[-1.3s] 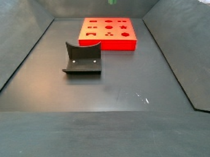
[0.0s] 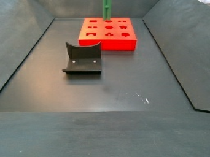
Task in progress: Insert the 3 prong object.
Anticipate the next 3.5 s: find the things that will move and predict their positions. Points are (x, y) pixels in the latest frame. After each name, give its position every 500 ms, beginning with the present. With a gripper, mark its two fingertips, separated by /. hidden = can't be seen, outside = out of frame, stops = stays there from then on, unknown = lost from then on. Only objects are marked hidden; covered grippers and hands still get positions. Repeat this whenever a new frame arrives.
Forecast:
green three-prong peg: (107, 0) (106, 5) (105, 8) (107, 9) (108, 9) (110, 13) (110, 20) (108, 25)
robot gripper: outside outside outside outside outside (105, 1)/(116, 3) (106, 10)/(116, 12) (103, 16)/(113, 18)

